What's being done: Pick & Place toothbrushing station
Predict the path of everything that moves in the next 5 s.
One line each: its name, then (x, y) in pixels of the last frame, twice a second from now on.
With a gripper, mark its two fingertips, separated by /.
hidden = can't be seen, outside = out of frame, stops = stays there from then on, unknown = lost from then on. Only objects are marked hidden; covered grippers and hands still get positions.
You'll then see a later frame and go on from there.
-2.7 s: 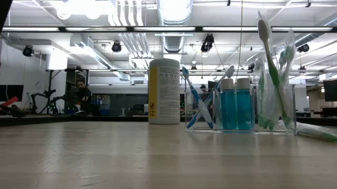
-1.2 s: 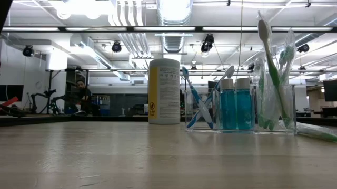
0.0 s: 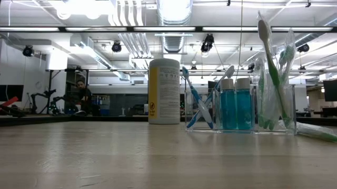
plastic-wrapped green toothbrush: hidden hidden hidden (277, 5) (281, 22) (285, 52) (287, 69) stops
plastic-wrapped green toothbrush: (274, 72) (274, 72) (275, 72) (279, 72) (284, 71) (291, 70) (295, 71) stops
robot's right gripper: outside outside outside outside outside/(286, 0) (275, 29)/(275, 29) (274, 47)/(274, 47) (269, 43)/(269, 43) (267, 42)/(267, 42) (263, 42)/(266, 43) (254, 24)/(259, 27)

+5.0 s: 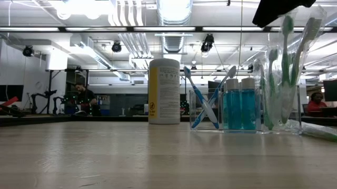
robot's right gripper: (254, 24)/(259, 27) outside/(253, 5) outside outside outside outside outside outside outside outside outside

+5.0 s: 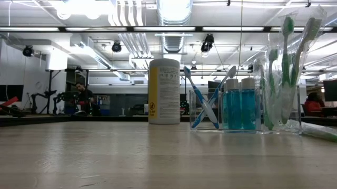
robot's left gripper: outside outside outside outside outside outside outside outside outside (175, 32)/(182, 27) (192, 52)/(198, 47)

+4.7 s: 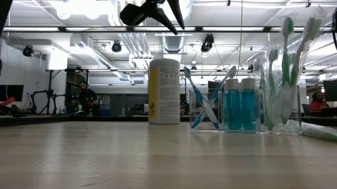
robot's left gripper: (178, 34)/(184, 29) (203, 64)/(210, 59) (187, 76)/(194, 73) (193, 84)/(200, 81) (189, 93)/(197, 89) (187, 94)/(194, 91) (185, 95)/(192, 92) (193, 82)/(199, 78) (184, 91)/(191, 89) (189, 91)/(195, 88) (199, 79)/(206, 75)

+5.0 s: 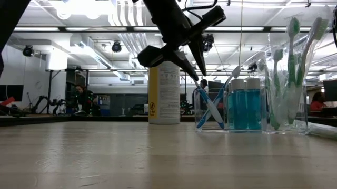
clear acrylic toiletry organizer: (251, 110) (251, 110) (249, 110) (241, 110) (230, 110) (224, 110) (224, 110) (222, 110) (208, 110) (188, 110) (188, 110)
plastic-wrapped green toothbrush: (291, 70) (291, 70) (290, 70) (281, 71) (270, 71) (264, 71) (264, 71) (261, 72) (246, 76) (227, 76) (227, 76)
plastic-wrapped green toothbrush: (302, 70) (302, 70) (301, 70) (291, 71) (280, 71) (273, 71) (273, 71) (271, 72) (257, 74) (236, 72) (236, 72)
robot's left gripper: (199, 79)/(206, 75) (197, 90)/(204, 87) (187, 95)/(194, 92) (182, 94)/(189, 91) (160, 92)/(167, 91) (168, 82)/(175, 80) (183, 79)/(190, 76) (170, 98)/(177, 96) (159, 100)/(166, 98) (139, 95)/(145, 95) (161, 57)/(167, 54)

